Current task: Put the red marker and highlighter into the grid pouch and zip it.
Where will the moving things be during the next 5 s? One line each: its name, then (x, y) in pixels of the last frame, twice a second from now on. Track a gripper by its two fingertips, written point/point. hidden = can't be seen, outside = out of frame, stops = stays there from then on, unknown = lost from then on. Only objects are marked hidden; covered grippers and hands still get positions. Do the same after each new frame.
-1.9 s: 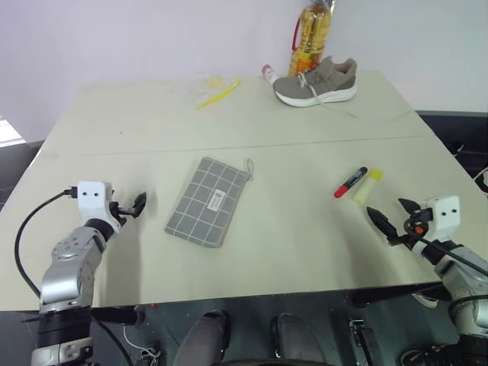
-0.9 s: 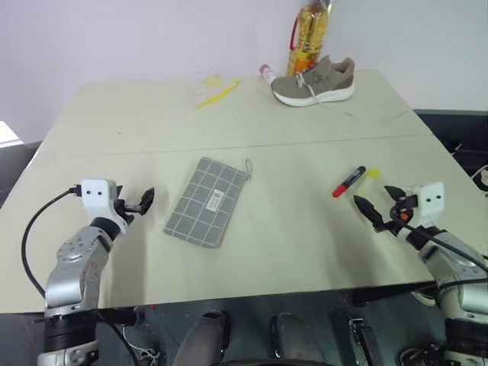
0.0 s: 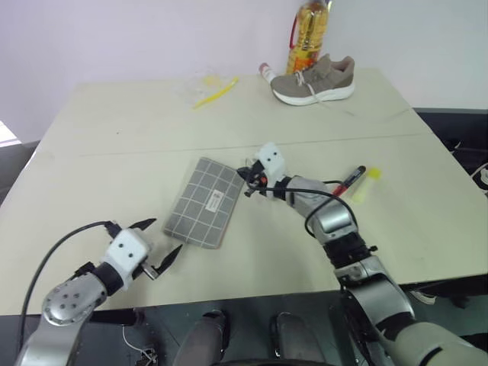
gray grid pouch: (207, 201) (202, 203) (203, 197) (206, 185) (216, 183) (224, 188) (225, 188) (240, 174) (246, 166) (258, 170) (264, 172)
left gripper: (157, 219)/(183, 244) (181, 212)/(201, 241) (190, 204)/(205, 226) (193, 199)/(202, 208) (203, 199)/(209, 202) (212, 203)/(218, 206) (212, 202)/(217, 204) (228, 192)/(232, 194) (232, 179)/(236, 182) (242, 181)/(246, 185) (247, 185)/(251, 188)
right gripper: (236, 170)/(248, 165) (227, 183)/(234, 173) (234, 177)/(242, 167) (249, 163)/(259, 154) (256, 166)/(269, 149) (257, 167)/(265, 155) (260, 167)/(263, 162) (251, 183)/(253, 179) (257, 197)/(261, 181) (315, 169)/(327, 160) (338, 177)/(352, 178)

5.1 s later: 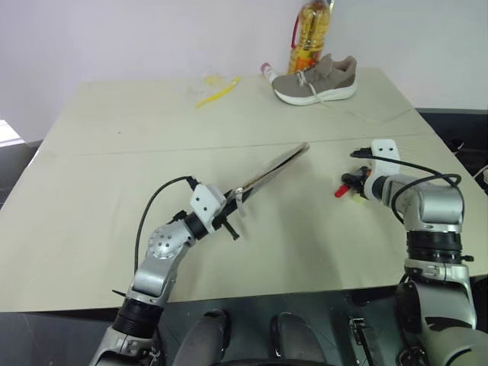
gray grid pouch: (265, 172) (262, 172) (258, 172) (243, 170) (240, 172) (246, 175) (257, 191) (259, 189) (259, 175) (258, 175) (255, 171)
red and black marker: (351, 182) (344, 180) (331, 177) (315, 152) (296, 157) (293, 168) (274, 197) (271, 190) (265, 174) (264, 170) (261, 166)
yellow highlighter: (368, 186) (368, 186) (370, 187) (370, 187) (370, 187) (370, 187) (370, 187) (370, 187) (371, 187) (371, 185) (335, 152)
left gripper: (248, 185)/(252, 189) (245, 185)/(250, 189) (242, 185)/(246, 189) (228, 183)/(232, 187) (225, 183)/(230, 187) (228, 187)/(232, 191) (233, 201)/(237, 206) (236, 200)/(240, 207) (235, 190)/(240, 196) (238, 193)/(242, 199) (235, 187)/(239, 192)
right gripper: (342, 178)/(357, 181) (339, 181)/(347, 182) (329, 181)/(336, 178) (318, 159)/(323, 153) (302, 165)/(307, 157) (298, 173)/(302, 165) (282, 200)/(284, 188) (277, 195)/(285, 166) (325, 174)/(343, 155) (361, 189)/(377, 191) (335, 164)/(344, 155)

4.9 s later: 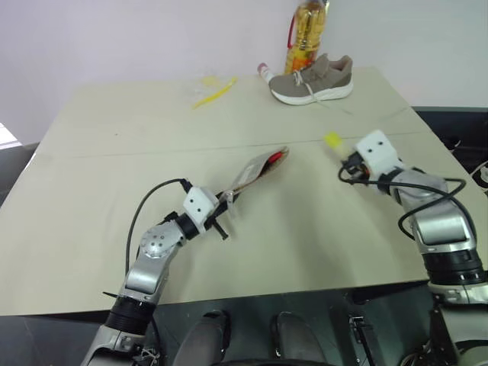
gray grid pouch: (255, 172) (255, 169) (262, 183) (267, 171) (252, 168) (249, 168) (247, 168) (252, 170) (258, 176) (262, 183) (265, 181)
red and black marker: (262, 166) (260, 166) (272, 178) (277, 165) (259, 167) (255, 168) (252, 168) (259, 168) (265, 173) (269, 179) hidden
yellow highlighter: (343, 150) (303, 162) (287, 185) (313, 212) (301, 212) (296, 213) (309, 179) (304, 167) (294, 177) (282, 183) (278, 178)
left gripper: (235, 188)/(239, 193) (233, 182)/(238, 187) (237, 191)/(242, 197) (242, 175)/(247, 178) (232, 179)/(237, 182) (229, 181)/(234, 185) (227, 183)/(231, 186) (230, 184)/(235, 188) (235, 188)/(240, 193) (240, 193)/(244, 199) (246, 187)/(250, 191)
right gripper: (342, 162)/(352, 154) (306, 172)/(312, 159) (296, 191)/(295, 175) (281, 165)/(291, 122) (294, 216)/(307, 189) (303, 228)/(312, 215) (318, 191)/(325, 179) (313, 181)/(320, 167) (304, 186)/(308, 172) (294, 184)/(294, 167) (288, 167)/(293, 139)

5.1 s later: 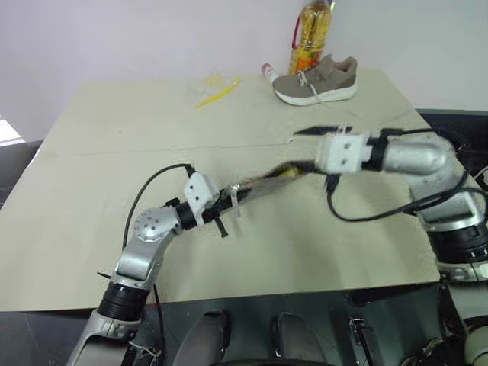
gray grid pouch: (265, 180) (268, 143) (268, 147) (265, 157) (261, 164) (261, 166) (260, 167) (262, 170) (265, 177) stops
red and black marker: hidden (278, 136) (277, 141) hidden (269, 157) hidden hidden hidden (275, 170) hidden (272, 173)
yellow highlighter: (278, 177) (274, 136) (273, 141) hidden (268, 158) hidden hidden hidden (269, 174) stops
left gripper: (247, 186)/(252, 190) (254, 152)/(258, 154) (252, 157)/(257, 160) (247, 166)/(252, 169) (241, 175)/(246, 179) (241, 176)/(246, 180) (241, 176)/(246, 181) (240, 180)/(244, 185) (240, 187)/(244, 193) (240, 191)/(244, 196) (244, 190)/(248, 194)
right gripper: (287, 164)/(293, 133) (263, 175)/(276, 159) (249, 173)/(254, 169) (276, 142)/(279, 139) (278, 168)/(281, 165) (260, 176)/(263, 172) (247, 178)/(249, 174) (249, 180)/(251, 176) (254, 188)/(257, 183) (242, 195)/(244, 189) (249, 186)/(252, 183)

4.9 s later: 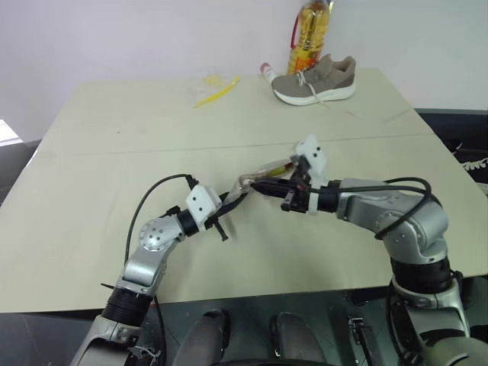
gray grid pouch: (265, 178) (266, 182) (268, 187) (269, 188) (265, 180) (262, 179) (269, 187) (271, 186) (268, 182) (265, 176) (264, 173)
left gripper: (243, 189)/(248, 193) (245, 195)/(249, 199) (247, 202)/(252, 206) (247, 204)/(253, 209) (240, 192)/(244, 198) (238, 194)/(243, 198) (240, 197)/(247, 203) (245, 194)/(250, 201) (241, 186)/(246, 191) (237, 176)/(244, 179) (237, 171)/(245, 174)
right gripper: (249, 185)/(252, 181) (246, 192)/(249, 187) (250, 196)/(254, 191) (259, 199)/(263, 194) (261, 199)/(264, 190) (271, 197)/(278, 168) (261, 197)/(262, 187) (258, 197)/(258, 192) (261, 191)/(265, 174) (241, 197)/(251, 177) (228, 199)/(238, 185)

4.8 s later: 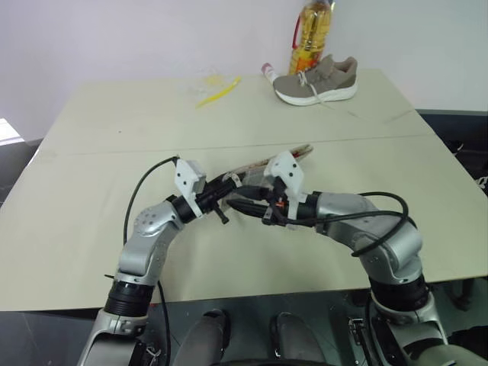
gray grid pouch: (264, 174) (263, 173) (263, 172) (265, 174) (265, 182) (256, 187) (254, 187) (258, 185) (262, 181) stops
left gripper: (237, 172)/(245, 175) (237, 171)/(244, 174) (236, 171)/(243, 175) (240, 175)/(248, 179) (243, 185)/(250, 190) (232, 190)/(240, 196) (230, 187)/(238, 193) (233, 186)/(240, 192) (233, 186)/(241, 192) (230, 188)/(236, 194) (231, 189)/(236, 195)
right gripper: (226, 201)/(234, 190) (232, 195)/(243, 179) (239, 188)/(248, 175) (251, 178)/(254, 174) (264, 171)/(267, 167) (263, 166)/(265, 163) (262, 163)/(264, 160) (269, 166)/(271, 163) (283, 162)/(285, 160) (307, 162)/(309, 160) (320, 175)/(329, 162)

